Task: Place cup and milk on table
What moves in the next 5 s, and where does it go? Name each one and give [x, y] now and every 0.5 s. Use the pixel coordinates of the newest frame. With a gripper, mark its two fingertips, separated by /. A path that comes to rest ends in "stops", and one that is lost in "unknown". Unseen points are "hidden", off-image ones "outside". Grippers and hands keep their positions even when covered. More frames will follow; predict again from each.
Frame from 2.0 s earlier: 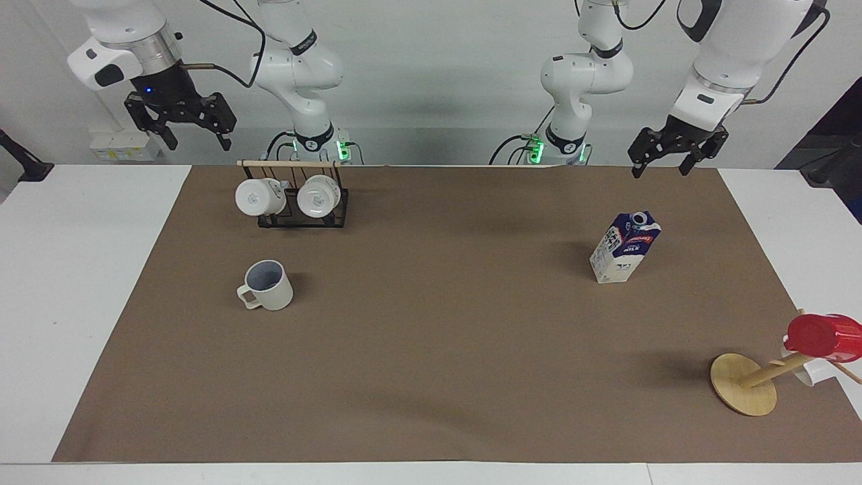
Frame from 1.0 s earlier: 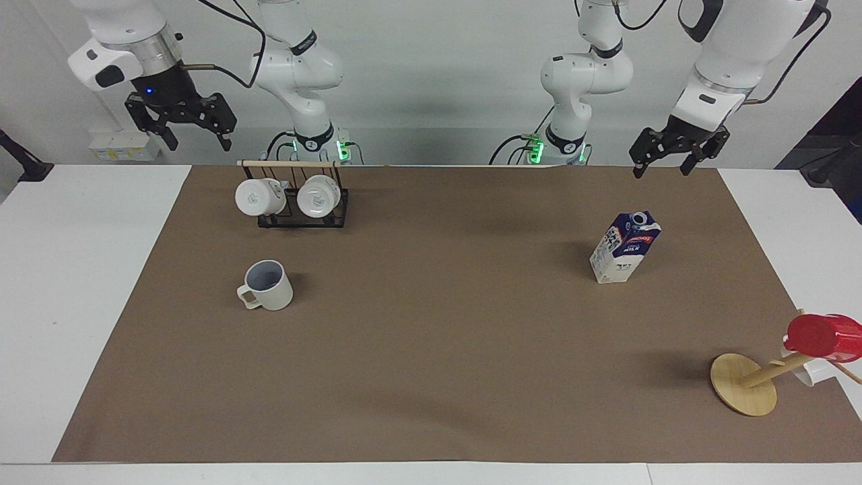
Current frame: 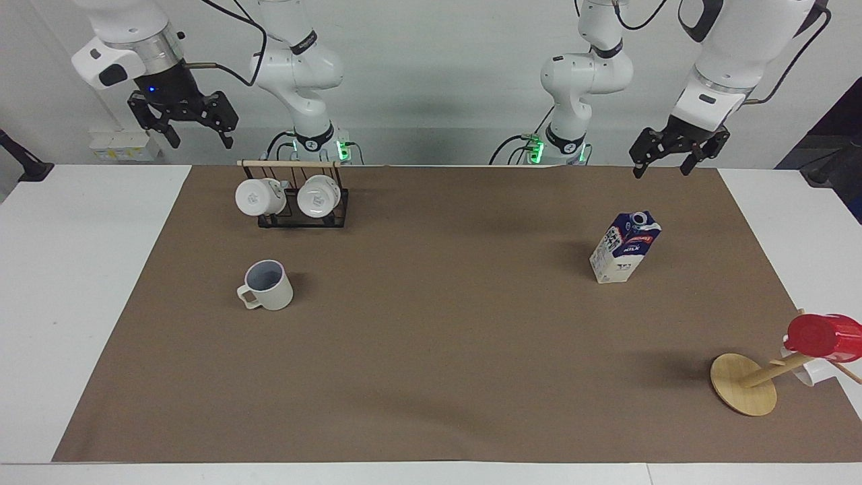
white mug with dark interior: [267, 286] [267, 286] [267, 286] [267, 286] [267, 286] [267, 286] [267, 286] [267, 289] [262, 288] [286, 269] [354, 259]
robot's left gripper: [640, 175]/[683, 171] [640, 175]/[684, 171] [640, 175]/[684, 171] [639, 175]/[682, 172] [626, 182]/[668, 178] [622, 193]/[662, 189] [618, 213]/[657, 209] [623, 231]/[661, 228] [617, 235]/[653, 232] [623, 237]/[645, 235] [632, 235]/[653, 234]
robot's right gripper: [178, 144]/[227, 145] [177, 145]/[227, 145] [175, 155]/[226, 155] [201, 196]/[249, 195] [241, 249]/[284, 247] [258, 270]/[298, 269] [266, 282]/[301, 282] [281, 293]/[292, 293] [284, 293]/[286, 293] [296, 267]/[298, 267] [377, 263]/[379, 263]

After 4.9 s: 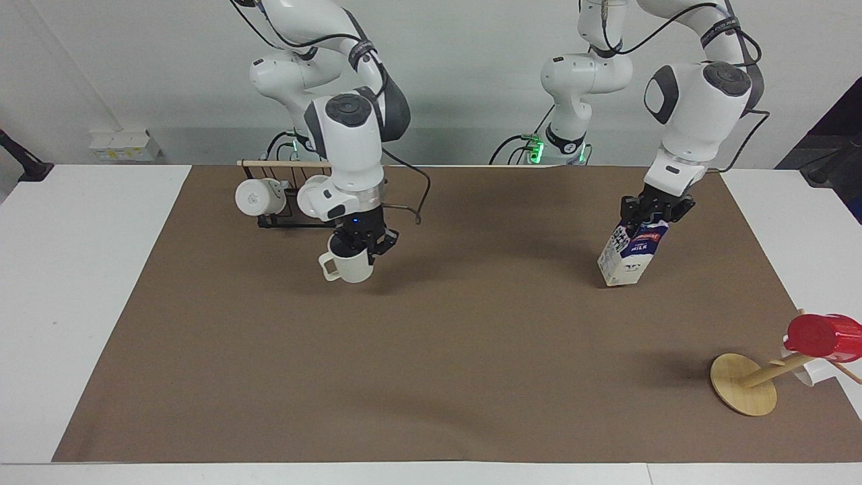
white mug with dark interior: [347, 259] [394, 258] [426, 261] [436, 265] stops
blue and white milk carton: [632, 248] [633, 249] [633, 249] [633, 249] [633, 249] [636, 247] [598, 239] [546, 230] [515, 235] [497, 243] [494, 251]
robot's left gripper: [631, 235]/[653, 234] [633, 236]/[654, 234] [633, 235]/[654, 234] [634, 235]/[655, 234] [634, 235]/[655, 234] [636, 234]/[657, 233] [621, 227]/[642, 226] [533, 211]/[553, 210] [493, 215]/[513, 215] [491, 224]/[511, 224] [489, 236]/[508, 236]
robot's right gripper: [367, 263]/[369, 263] [417, 261]/[419, 261] [446, 269]/[448, 269] [456, 271]/[458, 271] [454, 273]/[455, 273] [442, 270]/[465, 276] [401, 246]/[441, 252] [343, 225]/[386, 230] [269, 213]/[315, 217] [224, 197]/[269, 201] [191, 189]/[235, 194]

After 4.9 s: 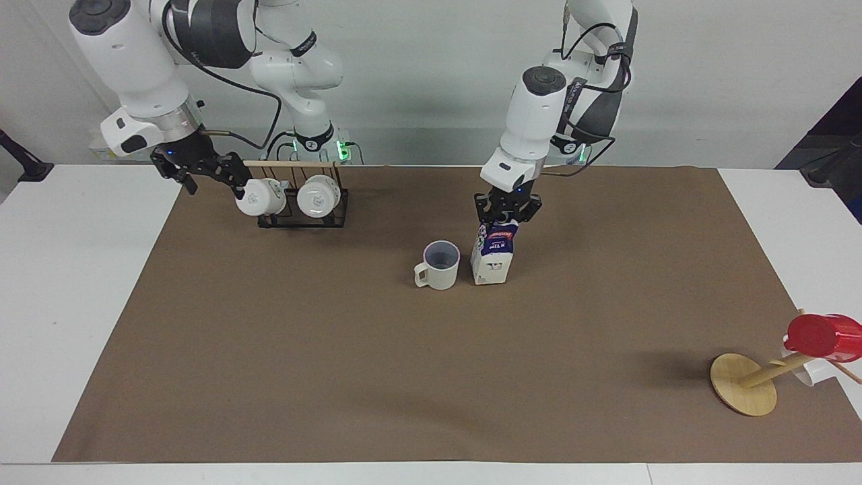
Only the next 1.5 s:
robot's left gripper: [489, 235]/[508, 235] [485, 236]/[514, 236] [484, 223]/[522, 221] [553, 179]/[597, 178]
robot's right gripper: [193, 191]/[238, 196] [175, 155]/[222, 159] [177, 147]/[224, 150] [183, 148]/[232, 151]

